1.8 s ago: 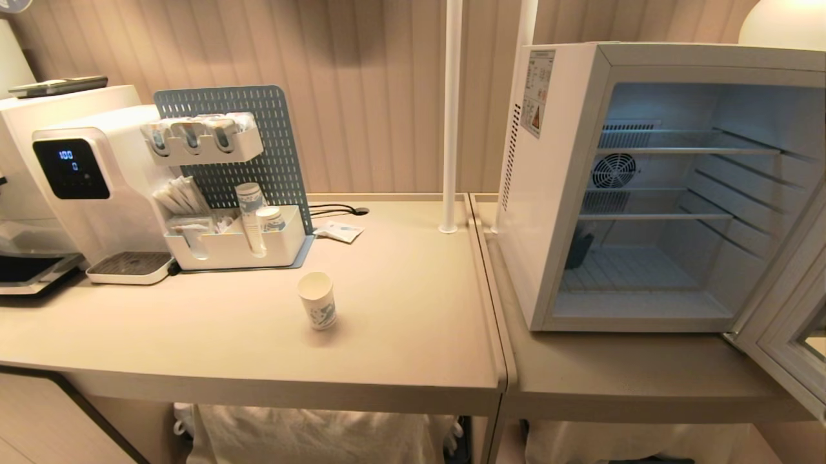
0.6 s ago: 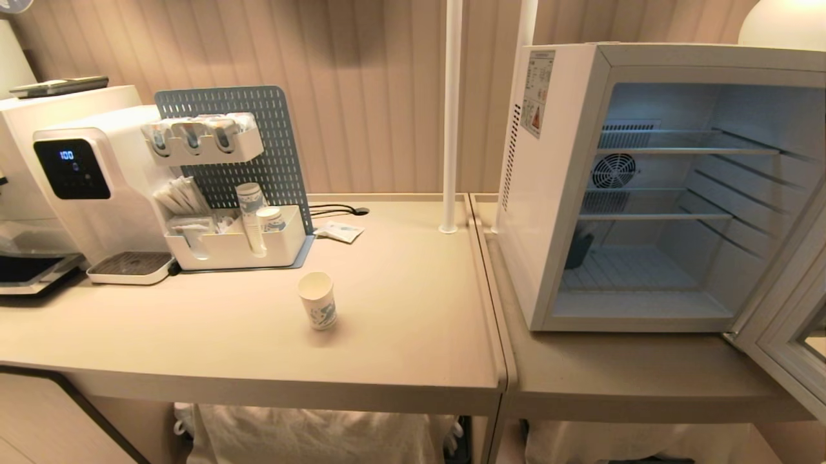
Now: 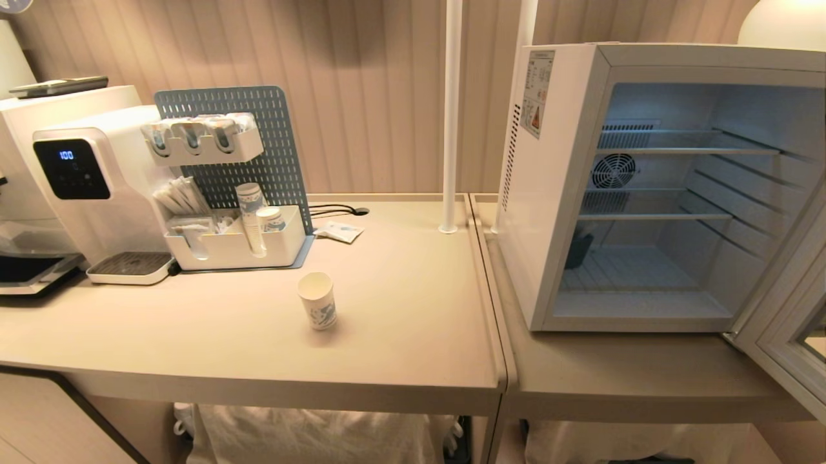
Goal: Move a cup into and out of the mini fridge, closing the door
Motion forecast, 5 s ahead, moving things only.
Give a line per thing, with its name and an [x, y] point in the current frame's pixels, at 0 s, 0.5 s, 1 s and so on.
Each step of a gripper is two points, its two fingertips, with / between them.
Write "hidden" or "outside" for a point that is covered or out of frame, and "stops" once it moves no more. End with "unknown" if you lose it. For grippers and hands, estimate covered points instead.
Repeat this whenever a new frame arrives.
white-framed glass mini fridge door: [795, 322] [803, 339] hidden hidden [809, 334] [804, 321] [806, 315] [815, 318] [822, 318] hidden hidden

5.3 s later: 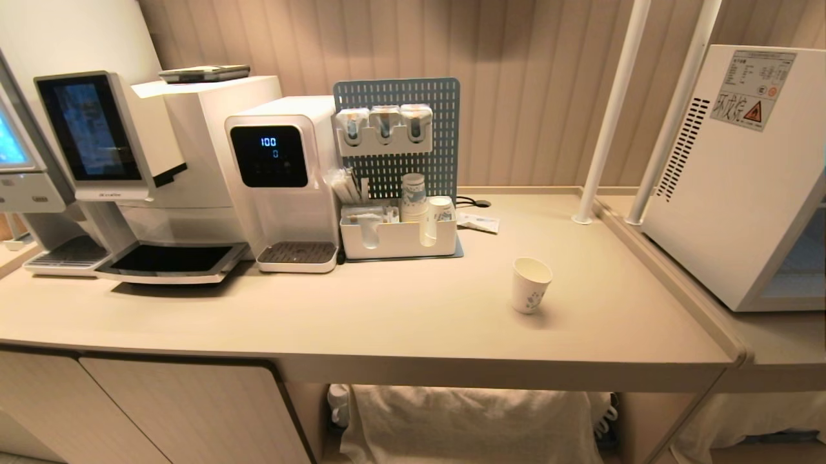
small white yogurt cup: hidden hidden hidden [653, 268] [627, 262] [600, 270] [573, 279] [566, 281] [580, 278] stops
robot's right gripper: outside outside [747, 324]/[765, 322] [639, 268]/[656, 267] [622, 268]/[637, 267] [595, 268]/[609, 267] [567, 283]/[581, 281] [562, 286]/[575, 284] [578, 284]/[592, 283] [567, 289]/[601, 285] [572, 277]/[612, 272]

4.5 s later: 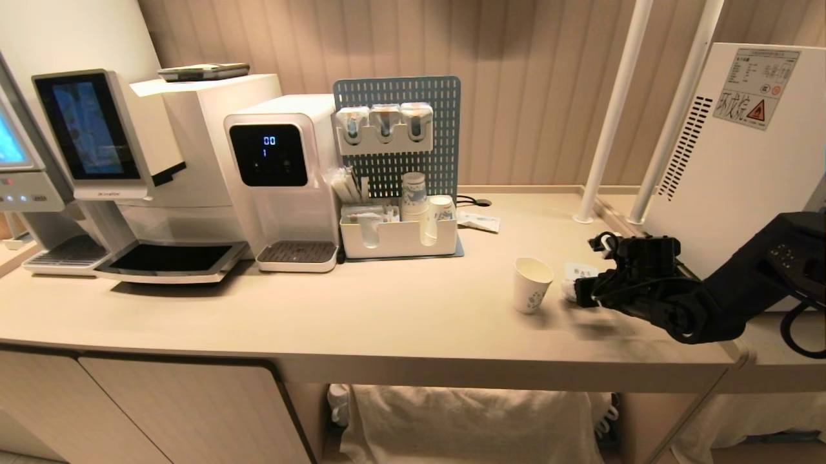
small white yogurt cup: [578, 282] [578, 282] [578, 282] [578, 282] [578, 282] [578, 282] [578, 282] [578, 282] [570, 272] [552, 249] [549, 248]
robot's right gripper: [567, 289]/[601, 285] [575, 276]/[611, 272] [628, 266]/[629, 266] [716, 278]/[718, 278] outside outside outside stops

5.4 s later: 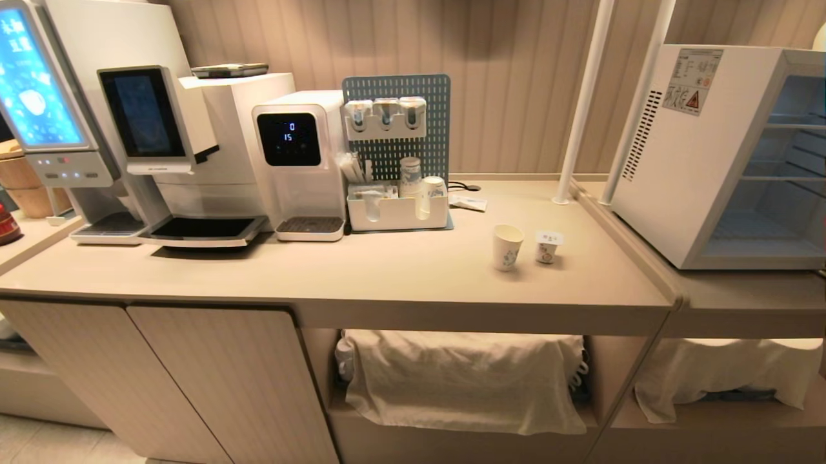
small white yogurt cup: [547, 247] [507, 248] [466, 250] [427, 251] [399, 250] [384, 247] [368, 245] [371, 233] [371, 231] [344, 231] [311, 231]
white-framed glass mini fridge door: hidden [808, 266] [799, 252] [786, 231] [775, 219] [767, 215] [759, 210] [741, 201] [734, 200] [710, 199] [679, 199]

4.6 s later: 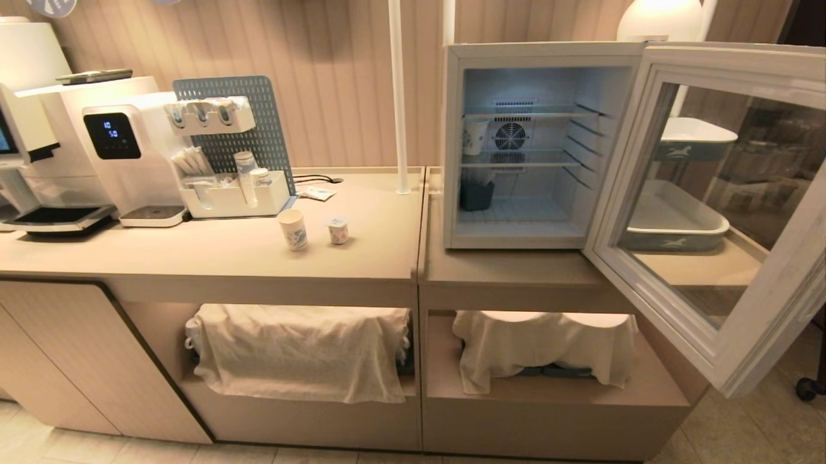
small white yogurt cup: [338, 231] [305, 232] [286, 232] stops
white-framed glass mini fridge door: [705, 198] [673, 199] [655, 200] [652, 200] [652, 200] [652, 200] [651, 200] [641, 200] [602, 202] [538, 193] [487, 180]
robot's right gripper: outside outside outside outside outside outside [813, 144]/[816, 144] [779, 119]/[781, 120] [686, 108]/[688, 109] [605, 97]/[607, 98] [527, 96]/[529, 96]

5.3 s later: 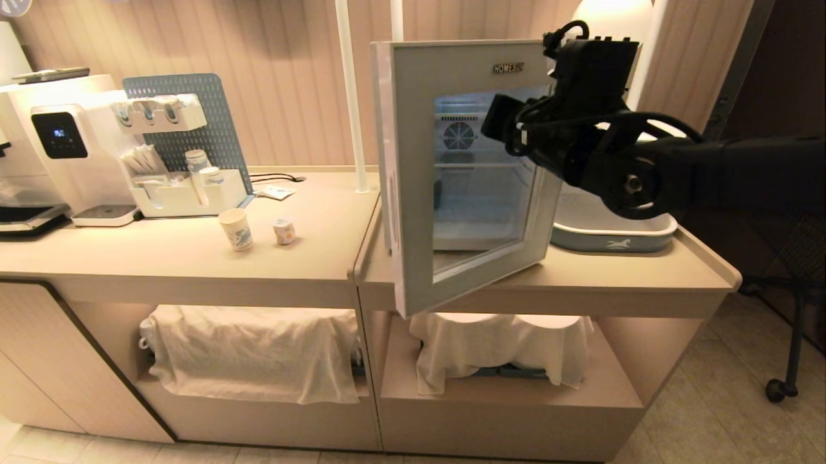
white-framed glass mini fridge door: [469, 173] [473, 157] stops
robot's right gripper: [503, 117]/[504, 117] [494, 126]/[496, 126] [520, 164]/[522, 164] [648, 200]/[650, 199] outside outside outside stops

